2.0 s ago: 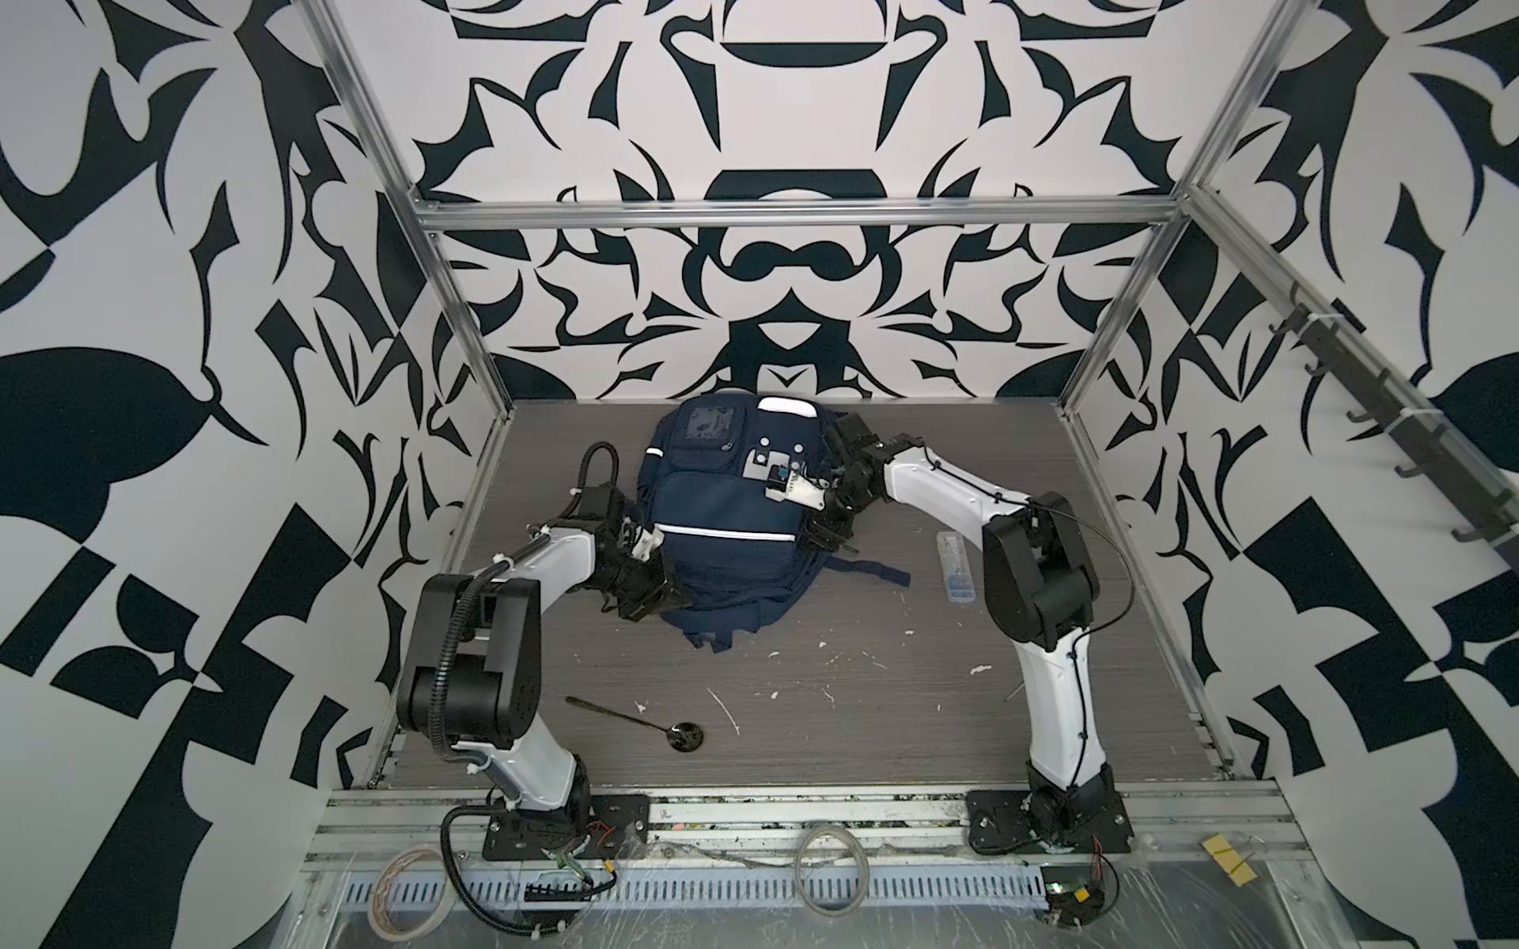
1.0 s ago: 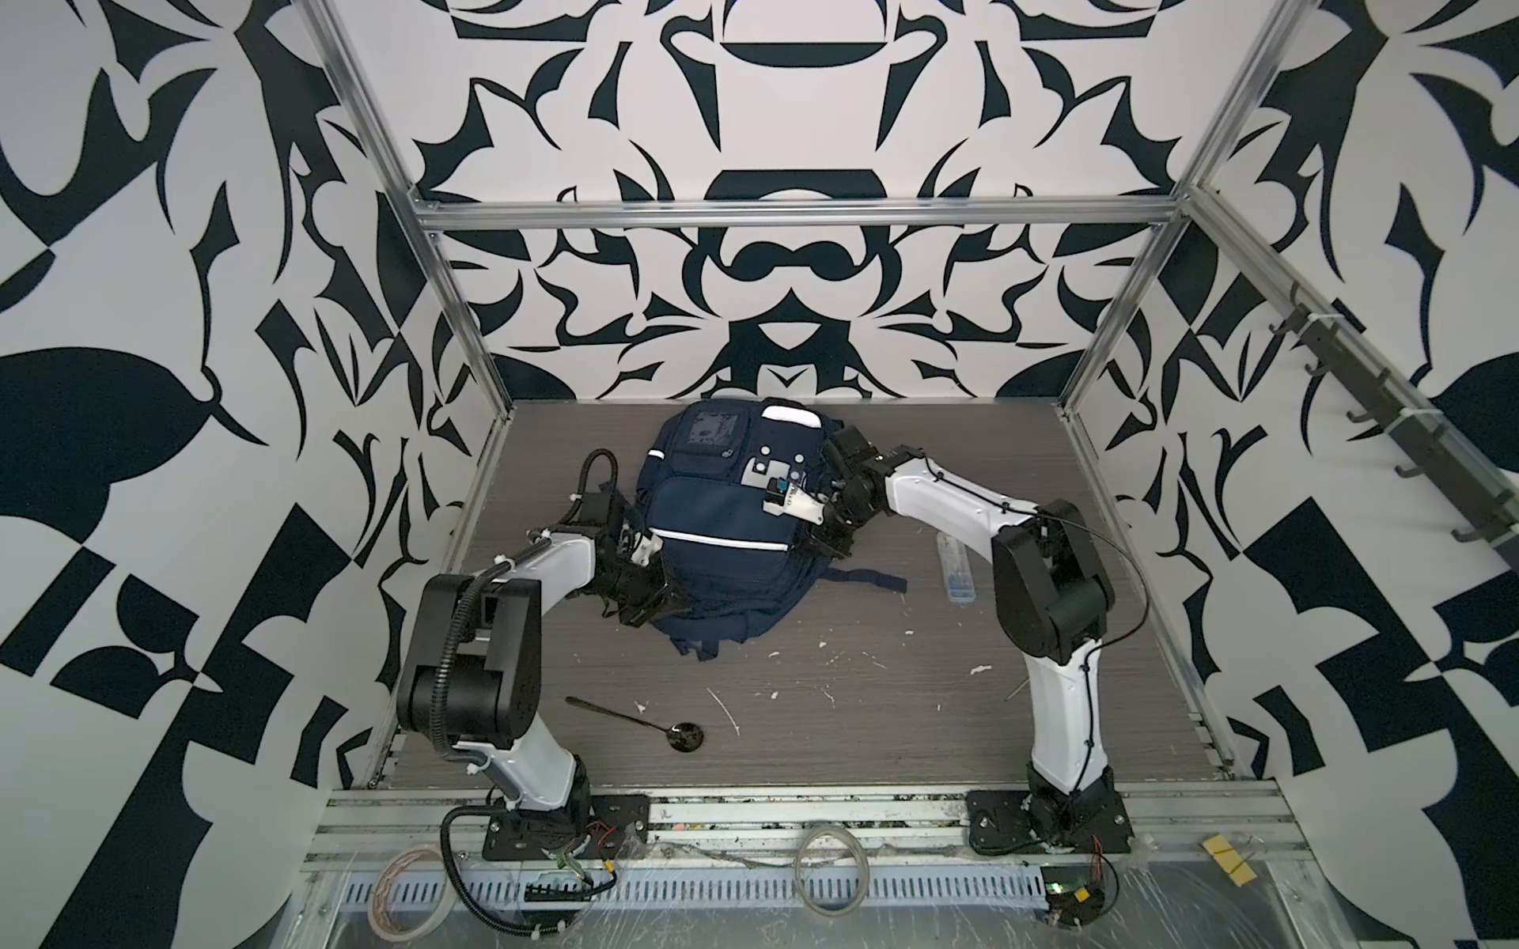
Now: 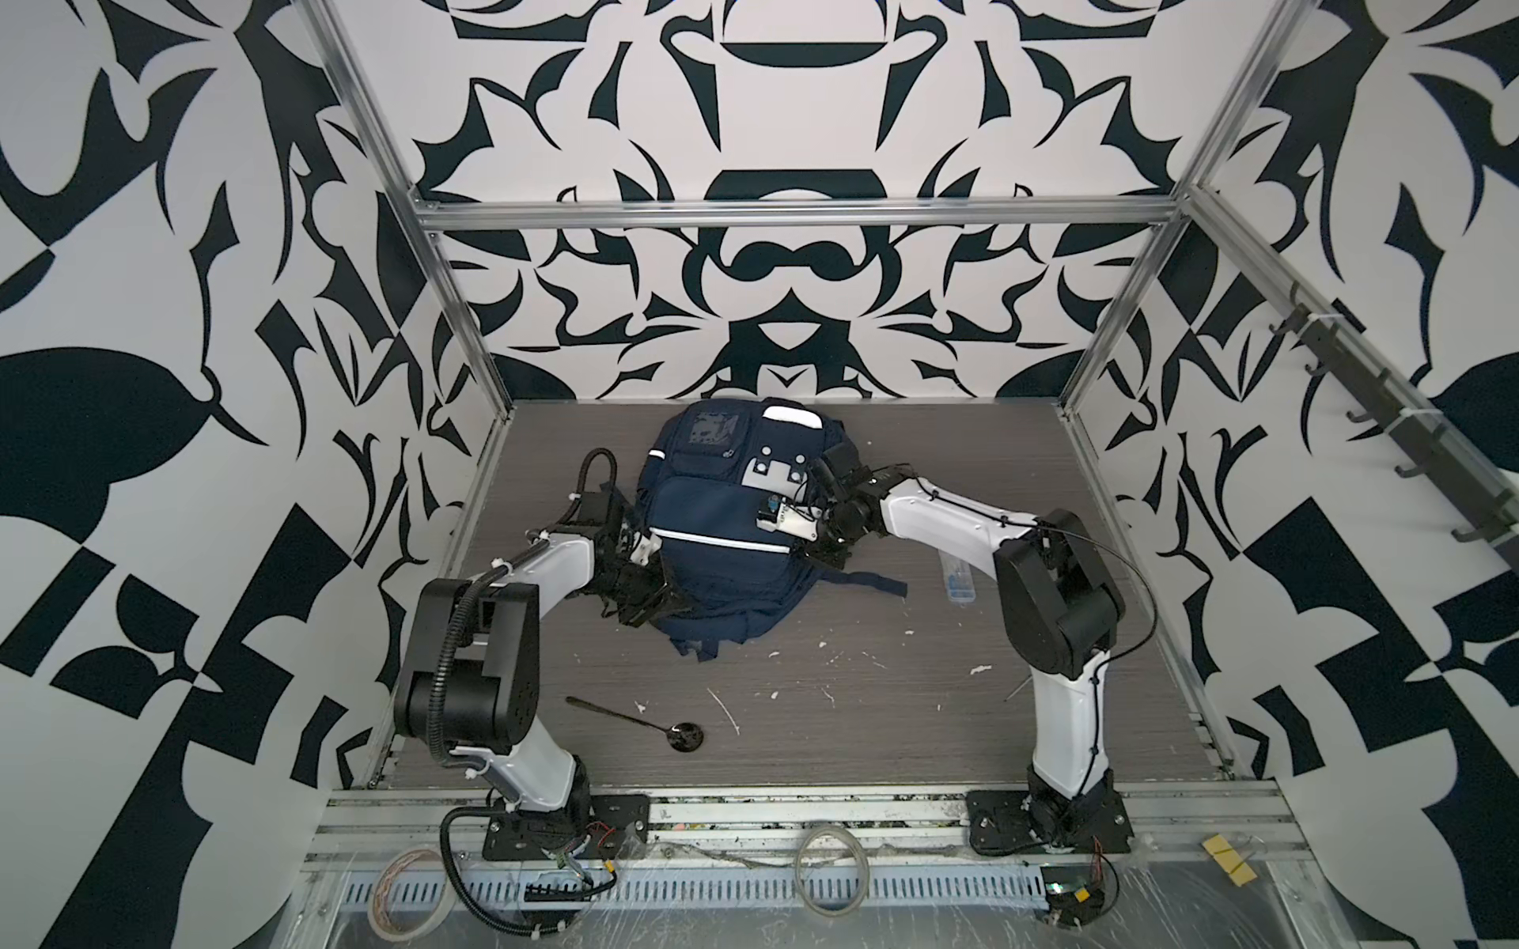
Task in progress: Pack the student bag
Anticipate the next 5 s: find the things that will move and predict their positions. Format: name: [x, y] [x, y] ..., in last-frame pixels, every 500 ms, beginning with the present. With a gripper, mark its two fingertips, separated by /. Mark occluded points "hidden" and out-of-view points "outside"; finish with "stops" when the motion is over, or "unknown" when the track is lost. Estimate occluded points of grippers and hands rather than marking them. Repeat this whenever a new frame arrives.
navy blue backpack: [738, 522] [752, 525] [771, 529] [769, 533] [769, 538] [769, 542] stops
left gripper: [681, 598]/[674, 607] [697, 597]/[688, 611] [719, 591]/[707, 612] [684, 496]/[680, 519] [675, 484]/[672, 504] [674, 493]/[670, 509] [672, 501]/[667, 514] [662, 538]/[655, 558] [669, 549]/[661, 572] [705, 511]/[700, 526] [698, 519]/[690, 530]
right gripper: [809, 558]/[819, 562] [813, 578]/[823, 584] [814, 612]/[826, 619] [814, 608]/[826, 615] [821, 602]/[833, 609] [830, 595]/[842, 603] [838, 587]/[850, 597] [847, 564]/[857, 572] [853, 549]/[862, 556] stops

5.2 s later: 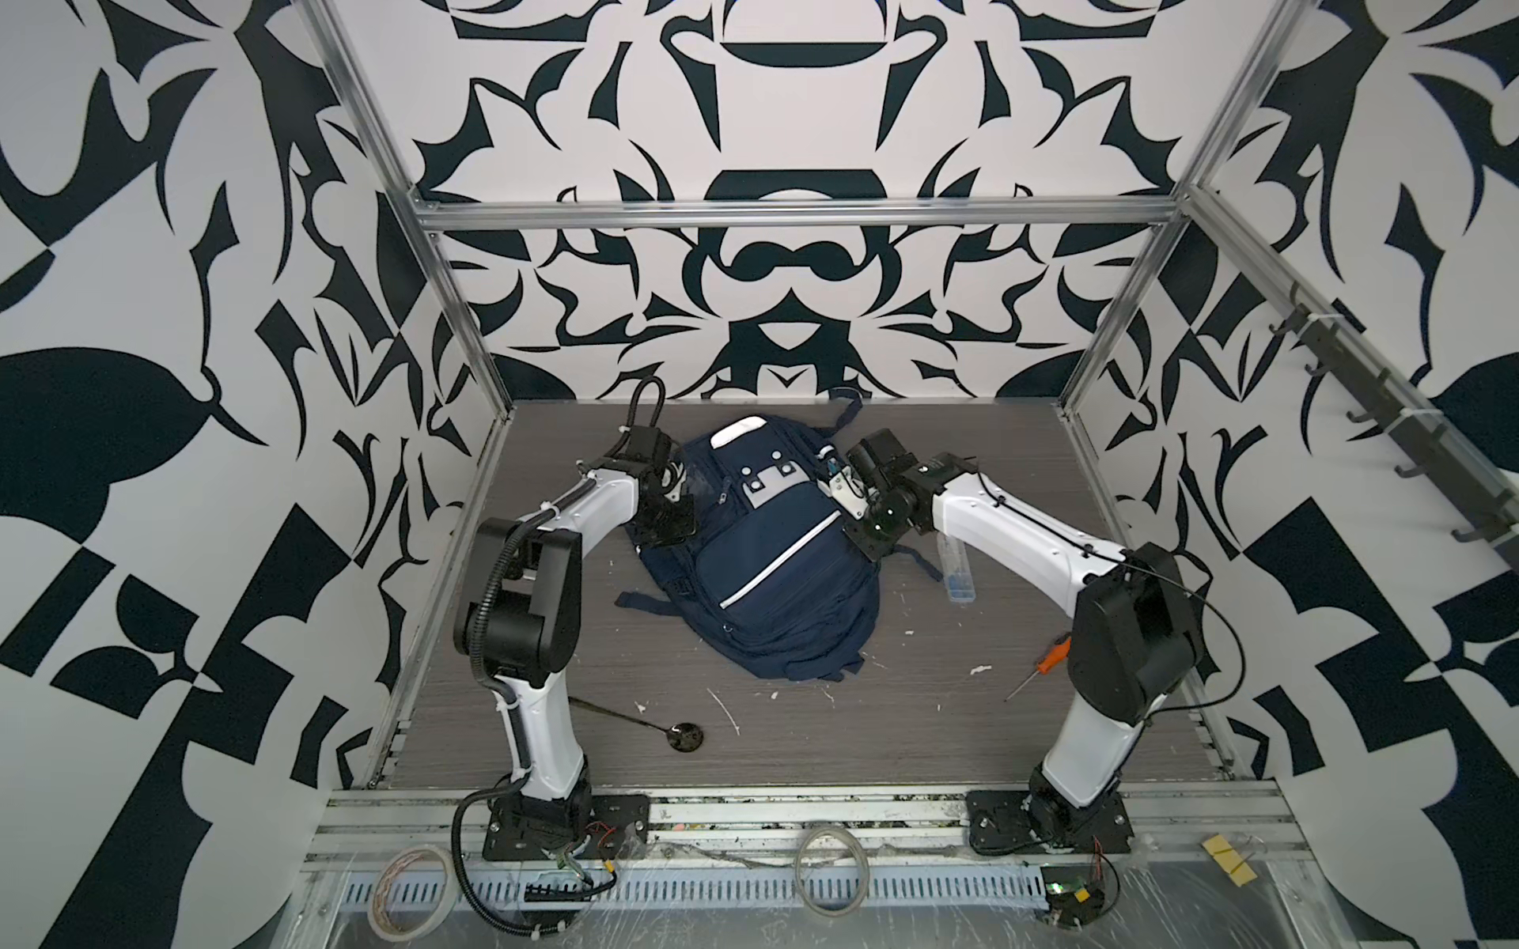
navy blue backpack: [759, 546] [759, 555] [776, 581] [764, 567] [743, 553] [745, 541] [745, 539] [741, 548] [750, 560] [759, 574] [759, 576]
left gripper: [691, 527]/[681, 536] [667, 543]/[660, 553] [686, 560]/[679, 569] [676, 565]/[667, 577] [684, 510]/[676, 522] [703, 515]/[695, 527] [684, 515]/[676, 527] [662, 522]/[655, 534] [657, 534]/[650, 543] [705, 567]/[698, 588] [713, 592]/[706, 612]
right gripper: [862, 536]/[871, 543] [859, 543]/[869, 550] [888, 588]/[897, 598] [864, 550]/[873, 558] [847, 524]/[857, 534] [838, 505]/[847, 515] [838, 503]/[847, 512] [845, 524]/[854, 534] [854, 543]/[864, 550] stops

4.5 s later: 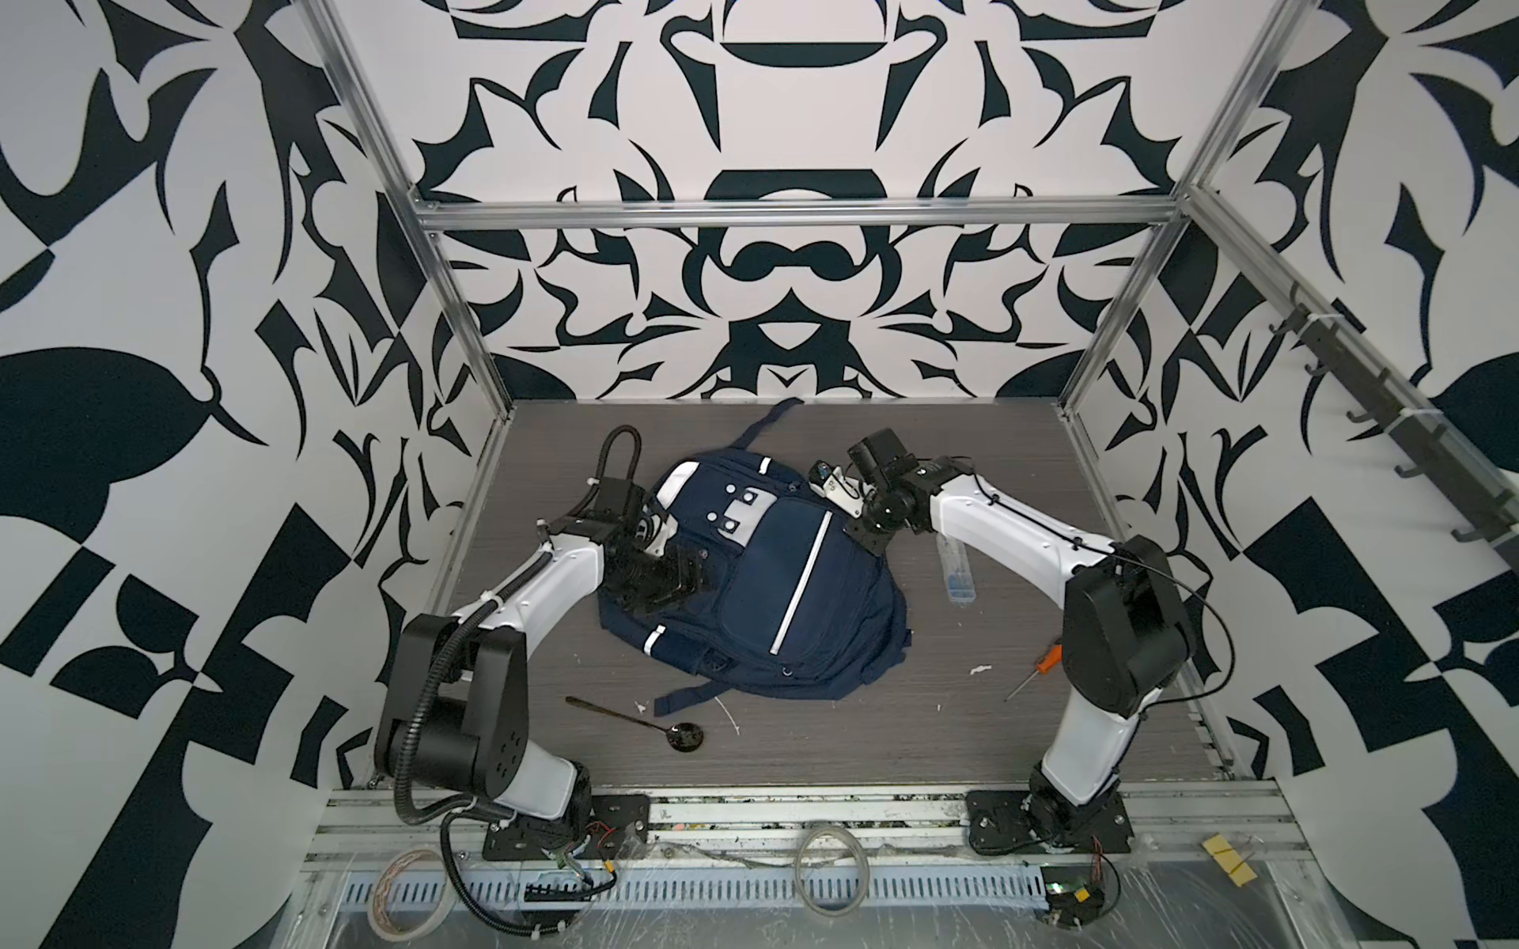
navy blue backpack: [759, 574] [759, 576] [759, 577] [759, 572] [752, 566] [748, 573] [744, 576] [732, 563] [723, 520] stops
left gripper: [705, 567]/[698, 588] [713, 592]/[706, 612] [717, 617]/[708, 632] [711, 614]/[702, 625] [679, 578]/[672, 589] [671, 571]/[664, 583] [671, 554]/[666, 566] [670, 528]/[665, 540] [669, 524]/[667, 538] [679, 543]/[675, 558] [687, 550]/[684, 564]
right gripper: [859, 534]/[869, 541] [858, 534]/[867, 541] [857, 534]/[866, 541] [857, 535]/[866, 544] [857, 561]/[866, 568] [855, 592]/[866, 599] [837, 624]/[851, 630] [808, 620]/[823, 624] [793, 522]/[805, 530] [785, 559]/[796, 567] [795, 540]/[806, 549]

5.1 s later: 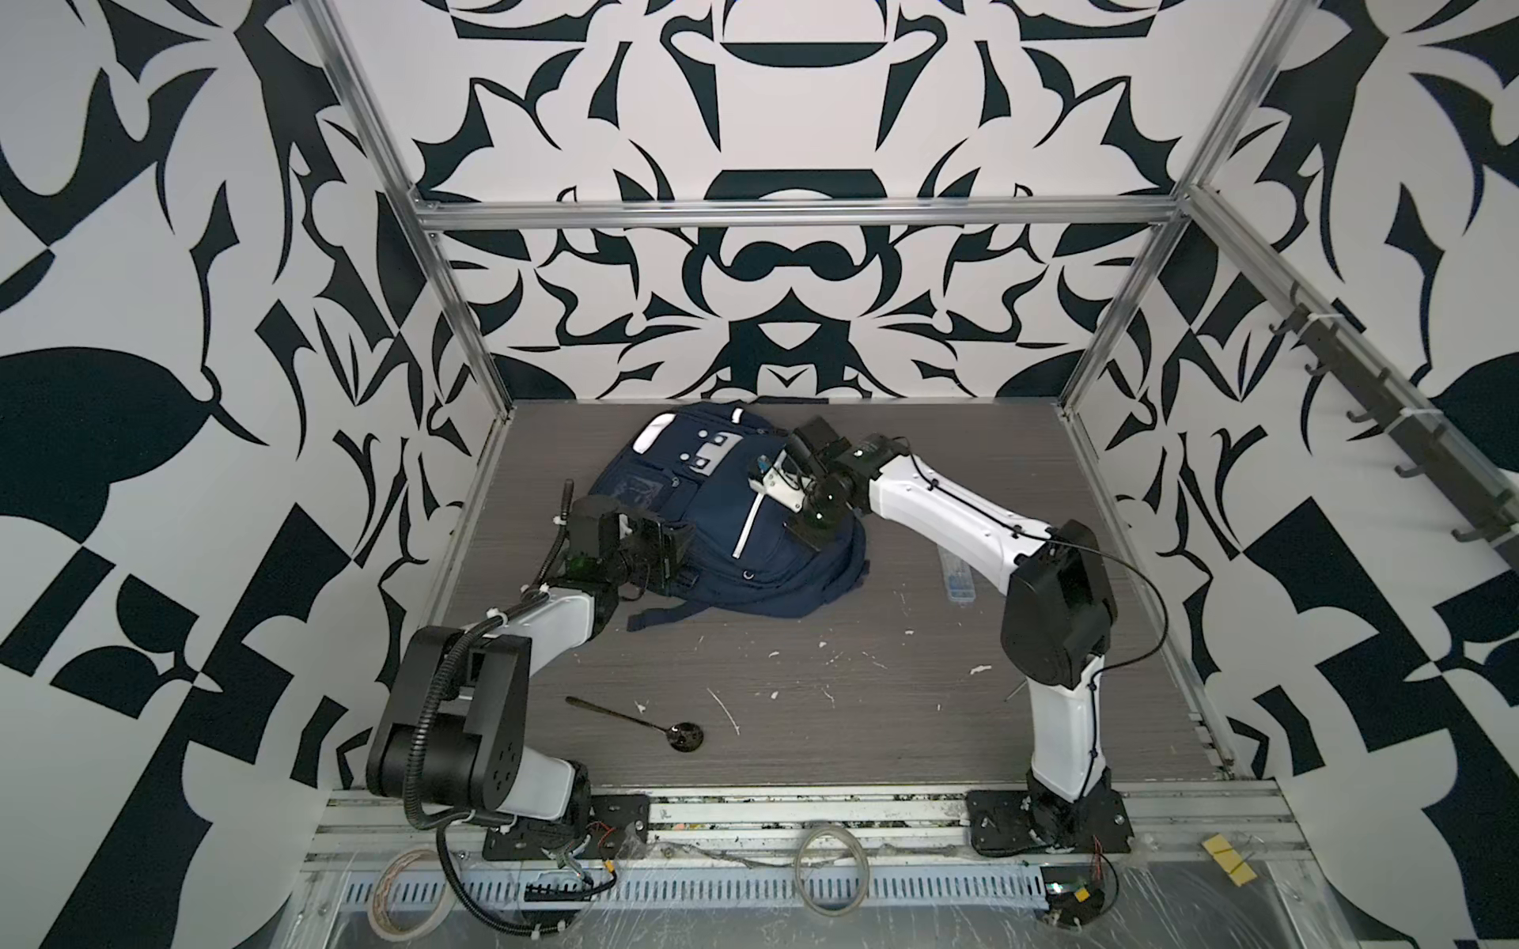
clear plastic pencil case: [957, 567] [957, 567] [957, 567] hidden hidden [957, 567] [958, 567] [964, 568] [962, 565] [942, 543] [883, 522]
left gripper: [688, 550]/[686, 565] [691, 552]/[689, 566] [692, 553]/[690, 567] [689, 555]/[687, 569] [693, 552]/[692, 568] [702, 546]/[703, 566] [724, 533]/[726, 559] [759, 494]/[758, 522] [788, 472]/[782, 498] [801, 497]/[790, 512] [786, 486]/[771, 496]
right gripper: [797, 531]/[809, 541] [778, 559]/[790, 569] [758, 579]/[771, 589] [741, 565]/[756, 580] [795, 551]/[817, 564] [897, 537]/[928, 542] [936, 549]/[974, 548] [948, 570]/[976, 568] [948, 568]/[976, 566] [928, 548]/[957, 549] [869, 529]/[897, 534]

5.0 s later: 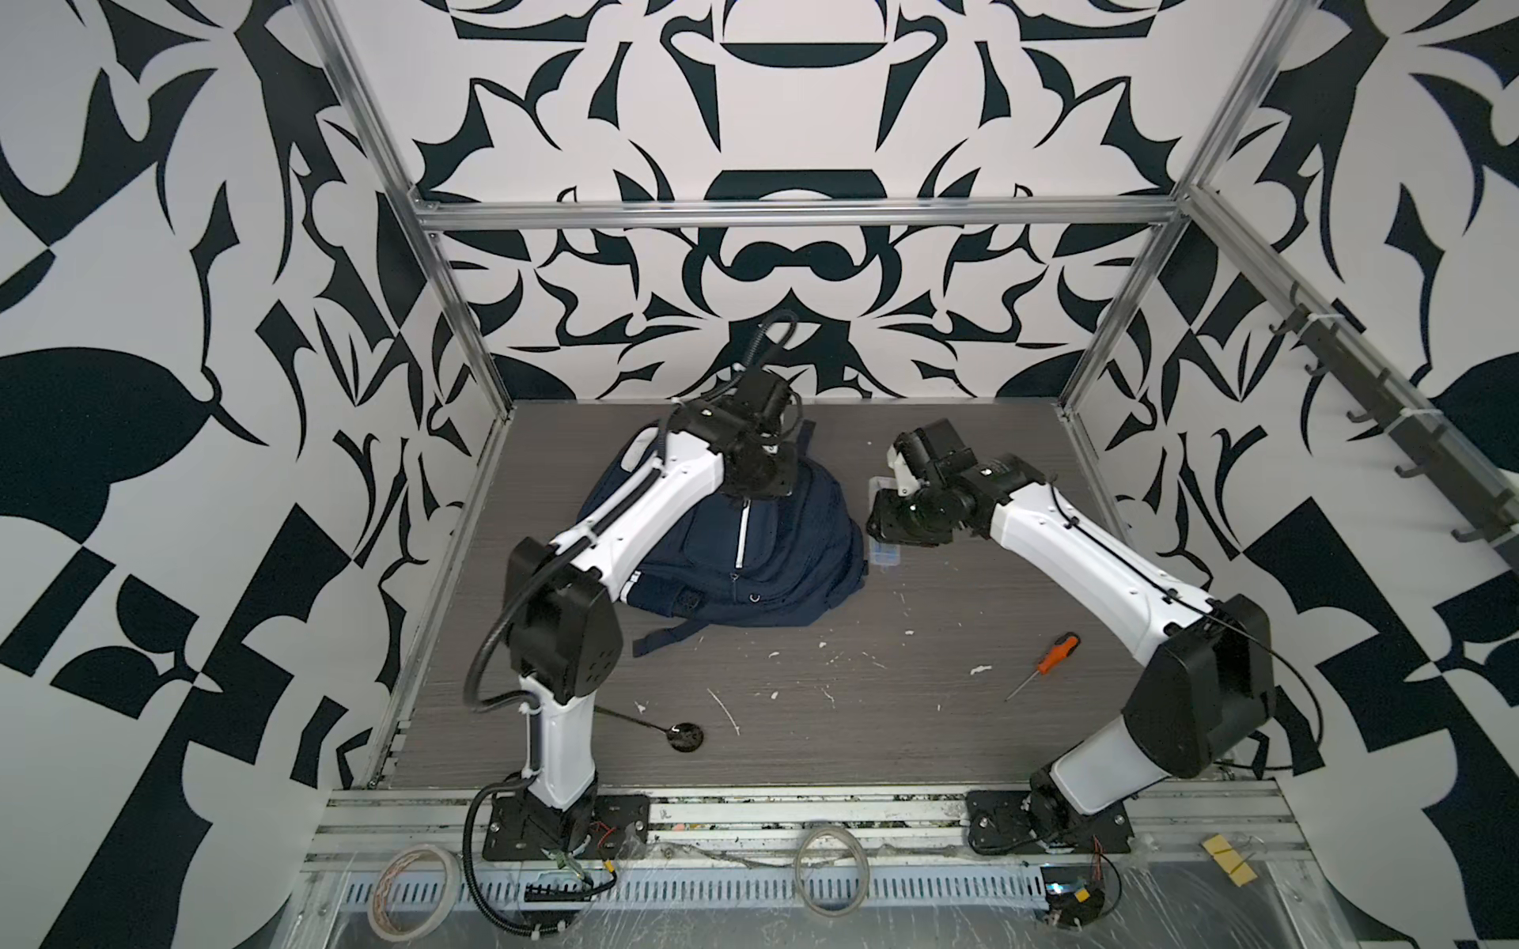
navy blue backpack: [726, 527] [745, 558] [750, 553] [750, 553] [781, 572] [771, 562] [767, 556] [771, 555] stops
clear plastic pencil case: [883, 522] [802, 512] hidden hidden hidden hidden hidden hidden hidden hidden hidden
left gripper: [786, 486]/[771, 496] [774, 482]/[762, 493] [771, 475]/[759, 486] [774, 477]/[762, 489] [814, 486]/[805, 501] [822, 482]/[811, 499] [774, 540]/[762, 563] [759, 579]/[747, 594] [764, 571]/[752, 587] stops
right gripper: [869, 529]/[897, 534] [793, 510]/[812, 522] [793, 512]/[809, 524] [800, 517]/[816, 529] [854, 534]/[866, 548] [860, 542]/[868, 564] [831, 595]/[838, 613] [819, 623]/[826, 634] [821, 626]/[830, 635] [832, 626]/[839, 636] [836, 636]/[845, 648]

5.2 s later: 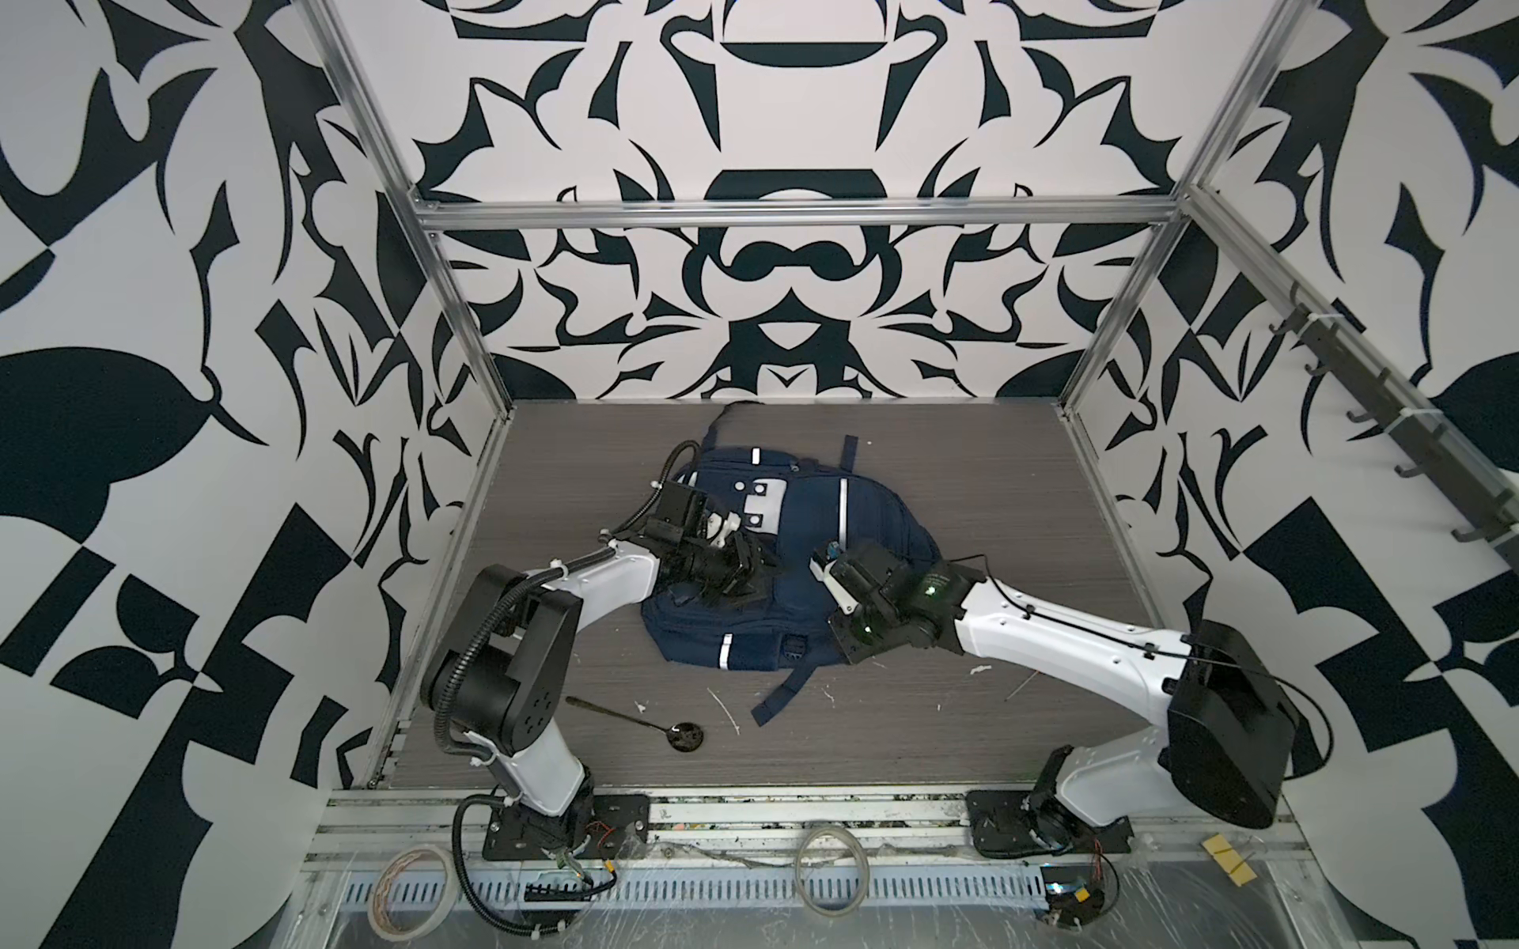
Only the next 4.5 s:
navy blue backpack: [786, 560] [802, 555] [792, 551] [788, 546] [786, 541] [783, 536] [768, 552] [757, 563] stops
left gripper: [771, 569]/[762, 586] [776, 565]/[767, 579] [762, 573]/[753, 585] [755, 565]/[745, 577] [749, 554]/[739, 565] [743, 543]/[733, 553] [727, 577]/[716, 593] [712, 596]/[701, 613] [702, 590]/[691, 605] [693, 586]/[684, 598]
right gripper: [838, 641]/[847, 652] [835, 641]/[845, 652] [814, 645]/[823, 656] [821, 630]/[831, 642] [835, 612]/[846, 624] [850, 593]/[862, 605] [802, 623]/[814, 635] [787, 631]/[798, 643] [819, 607]/[829, 618] [845, 588]/[854, 598]

